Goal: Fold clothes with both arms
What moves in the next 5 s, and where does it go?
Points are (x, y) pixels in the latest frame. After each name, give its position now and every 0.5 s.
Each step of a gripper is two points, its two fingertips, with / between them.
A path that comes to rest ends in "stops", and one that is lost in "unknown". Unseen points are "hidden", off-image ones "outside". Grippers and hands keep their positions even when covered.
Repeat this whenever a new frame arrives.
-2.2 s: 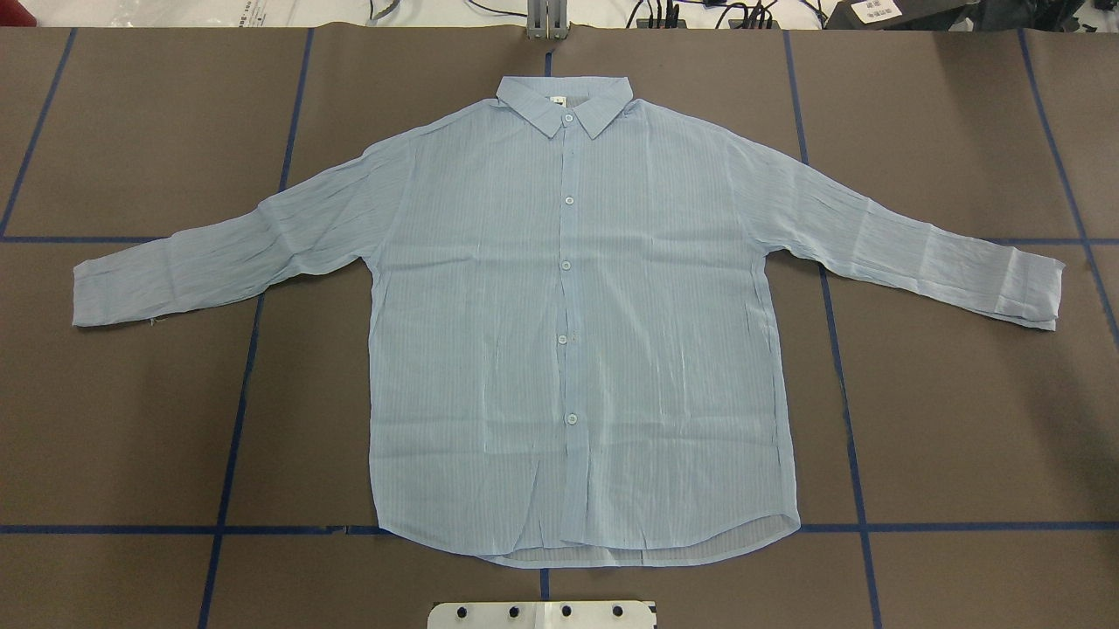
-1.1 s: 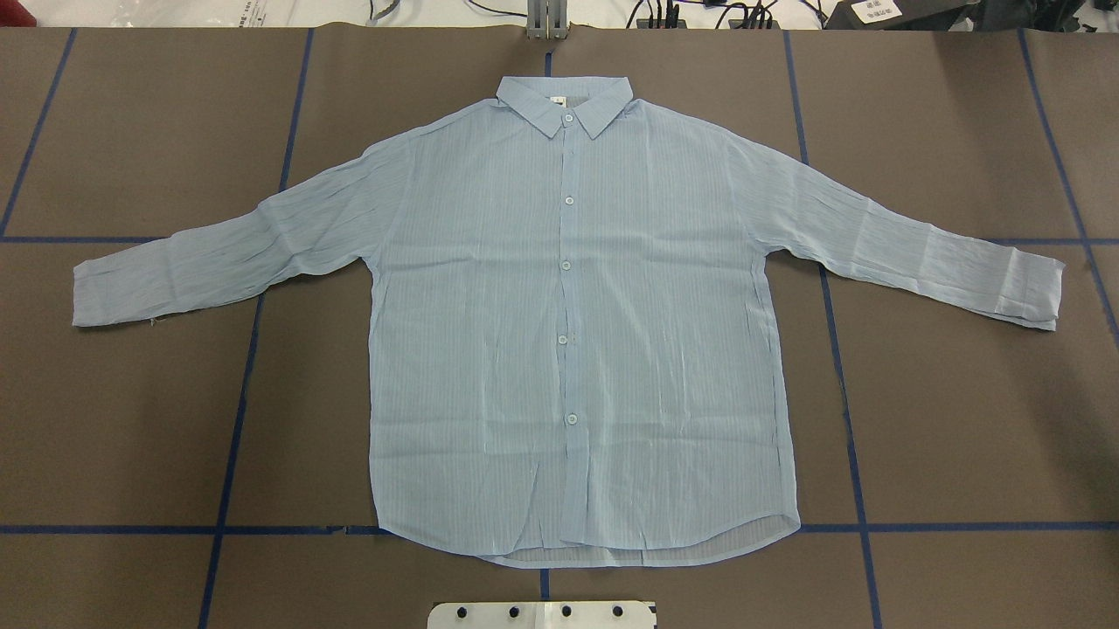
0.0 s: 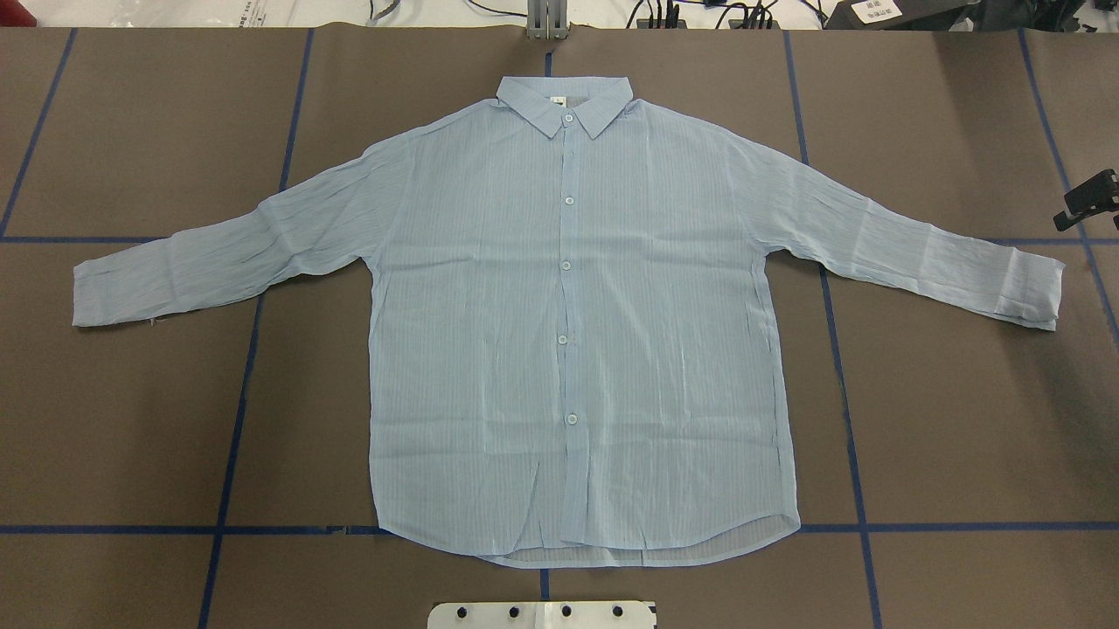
light blue shirt: (572, 320) (572, 320) (572, 320) (572, 320) (572, 320) (571, 320) (561, 320) (548, 323) (534, 325) stops
robot's right gripper: (1058, 226)/(1115, 226) (1023, 243)/(1071, 235) (1027, 251)/(1072, 242) (1028, 262)/(1068, 254) (1037, 264)/(1055, 261) (1024, 243)/(1025, 243) (889, 224)/(890, 225) (653, 188)/(653, 188) (519, 156)/(520, 156) (492, 166)/(494, 167) (443, 159)/(485, 183)

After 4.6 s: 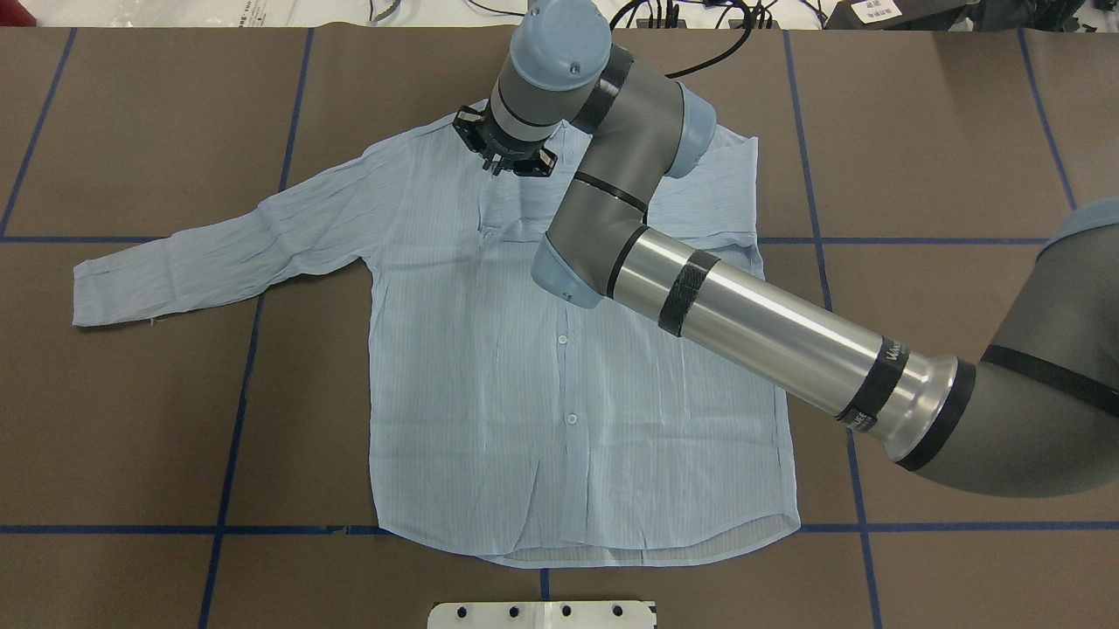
light blue shirt: (533, 325) (533, 325) (533, 325) (533, 325) (533, 325) (533, 325) (534, 325) (537, 325) (550, 327) (564, 329) (577, 330)
robot's left gripper: outside outside outside/(12, 266) (41, 312)/(91, 309) (63, 311)/(113, 309) (66, 315)/(110, 313) (88, 316)/(97, 315) (118, 294)/(119, 293) (281, 232)/(282, 232) (494, 208)/(494, 207) (612, 190)/(612, 189)
robot's right gripper: (491, 167)/(493, 168) (432, 154)/(479, 183) (462, 161)/(519, 200) (503, 177)/(558, 214) (508, 182)/(563, 218) (507, 182)/(562, 219) (506, 182)/(561, 219) (514, 184)/(569, 222) (616, 188)/(669, 223) (716, 178)/(771, 208) (751, 183)/(806, 213)

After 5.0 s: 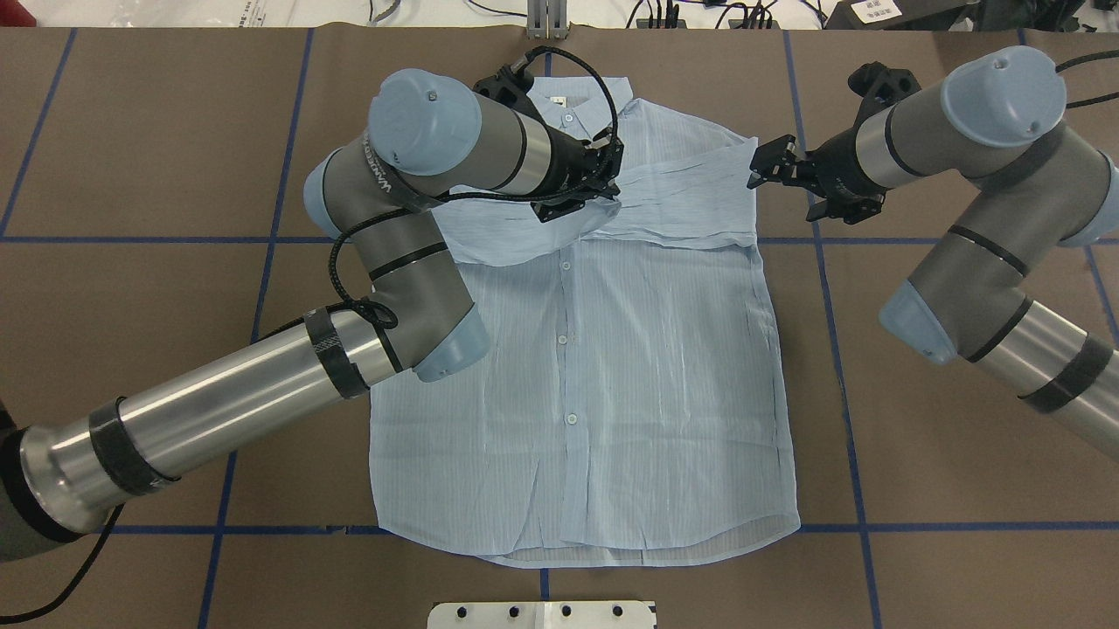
robot's left gripper: (616, 189)/(616, 188) (658, 197)/(659, 196) (652, 212)/(692, 177) (586, 238)/(640, 189) (552, 246)/(604, 199) (550, 244)/(603, 196) (540, 245)/(593, 197) (533, 247)/(585, 199) (533, 247)/(585, 199) (532, 247)/(584, 199) (525, 252)/(577, 205)
robot's right gripper: (752, 183)/(806, 213) (759, 185)/(813, 215) (779, 210)/(834, 239) (742, 310)/(797, 339) (752, 424)/(806, 463) (759, 491)/(814, 531) (766, 500)/(818, 536) (767, 502)/(816, 536) (770, 504)/(813, 534) (783, 505)/(796, 514) (784, 495)/(784, 495)

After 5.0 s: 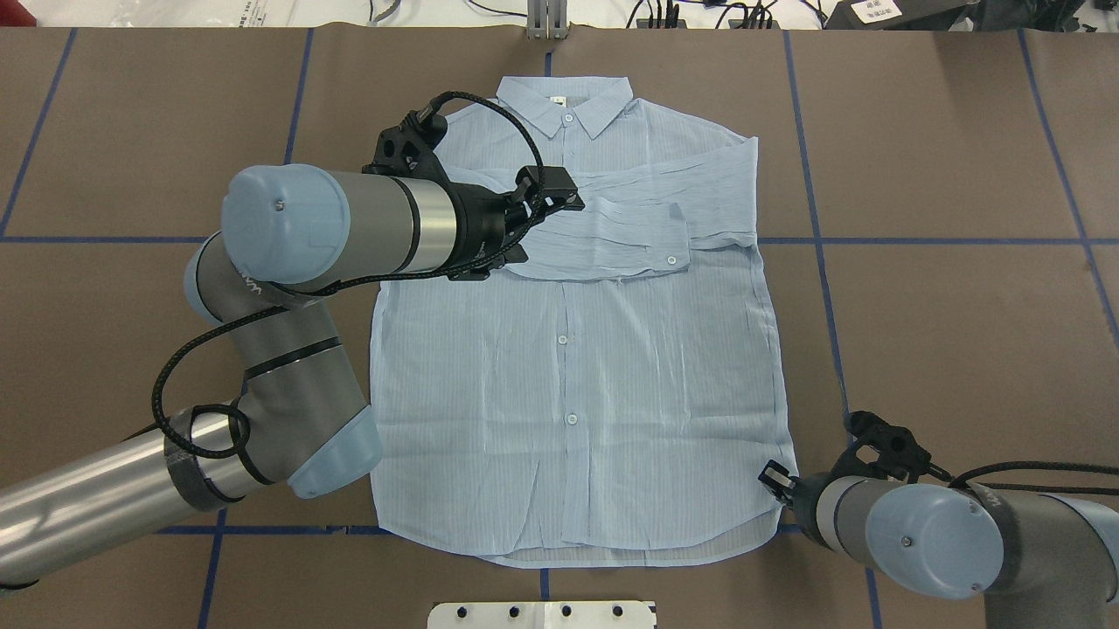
light blue shirt: (579, 330) (579, 330) (579, 330) (579, 330) (579, 330) (579, 330) (578, 331) (576, 324) (575, 300) (573, 274) (570, 241)
robot's left gripper: (522, 254)/(574, 208) (447, 388)/(500, 356) (374, 483)/(431, 459) (347, 518)/(399, 498) (364, 538)/(401, 523) (383, 531)/(385, 530) (388, 524)/(388, 524) (373, 538)/(374, 538) (379, 473)/(380, 473) (370, 303)/(370, 302) (372, 209)/(372, 208)
robot's right gripper: (784, 494)/(784, 494) (782, 489)/(782, 489) (782, 488)/(783, 488) (783, 487)/(783, 488) (784, 487)/(784, 487) (784, 487)/(785, 487) (785, 487)/(785, 487) (802, 521)/(802, 521) (811, 459)/(812, 460) (777, 308)/(777, 308) (761, 191)/(761, 192)

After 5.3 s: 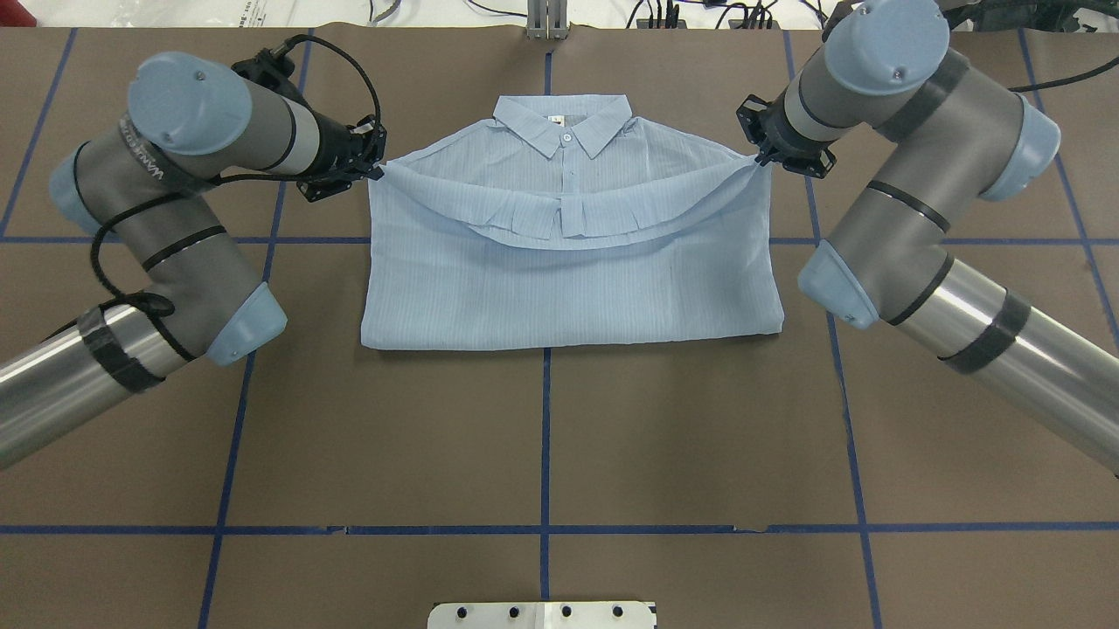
light blue shirt: (570, 234) (573, 227) (573, 223) (573, 222) (573, 222) (573, 222) (573, 222) (573, 222) (573, 222) (603, 272) (635, 324)
robot's left gripper: (379, 171)/(379, 171) (392, 149)/(393, 149) (397, 146)/(398, 146) (389, 147)/(390, 147) (371, 140)/(378, 134) (369, 139)/(377, 132) (367, 140)/(374, 134) (365, 142)/(373, 136) (362, 144)/(369, 138) (365, 143)/(372, 137) (386, 165)/(393, 158)
robot's right gripper: (762, 158)/(762, 159) (768, 149)/(768, 149) (768, 149)/(769, 149) (752, 139)/(763, 147) (737, 137)/(770, 162) (756, 230)/(792, 263) (769, 274)/(805, 309) (758, 288)/(791, 321) (755, 297)/(762, 304) (768, 324)/(768, 325) (782, 507)/(782, 508)

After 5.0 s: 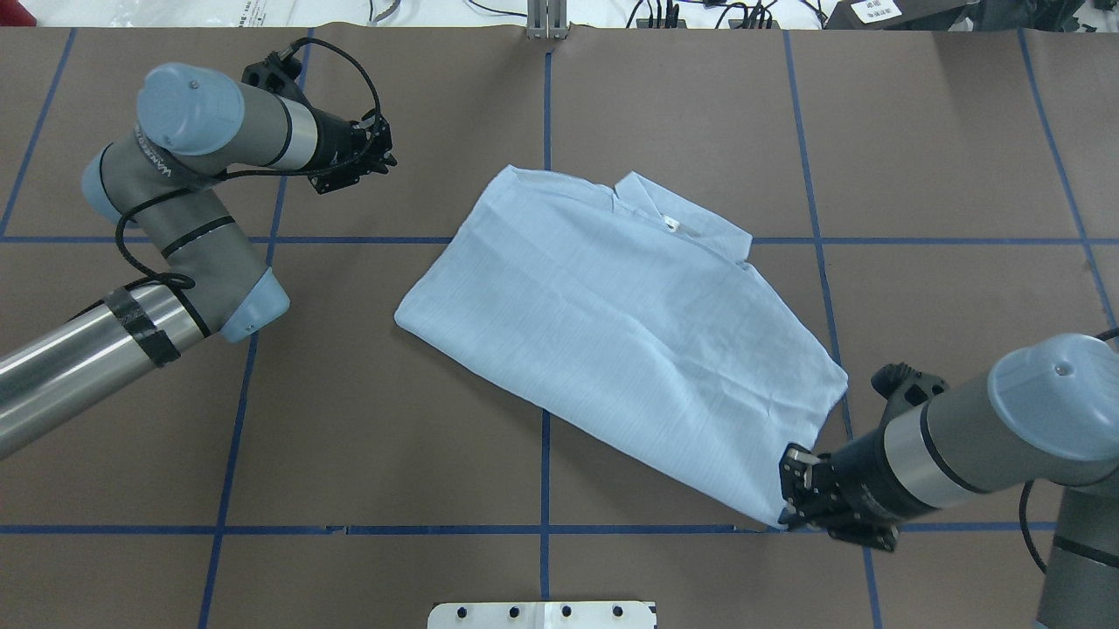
light blue shirt: (636, 327) (657, 394) (666, 423) (666, 423) (666, 423) (660, 420) (613, 384) (566, 338) (551, 320) stops
robot's left gripper: (387, 167)/(394, 161) (405, 206)/(413, 198) (429, 318)/(442, 303) (431, 373)/(453, 347) (431, 382)/(452, 357) (438, 356)/(439, 355) (431, 236)/(432, 235) (430, 122)/(432, 121) (412, 122)/(433, 104) (366, 149)/(388, 130) (358, 152)/(380, 134)
robot's right gripper: (784, 521)/(785, 521) outside (774, 514)/(850, 573) (758, 368)/(815, 428) (759, 361)/(815, 420) (757, 363)/(814, 421) (751, 362)/(807, 420) (727, 341)/(781, 398) (649, 365)/(697, 418) (622, 437)/(657, 499) (622, 455)/(648, 517)

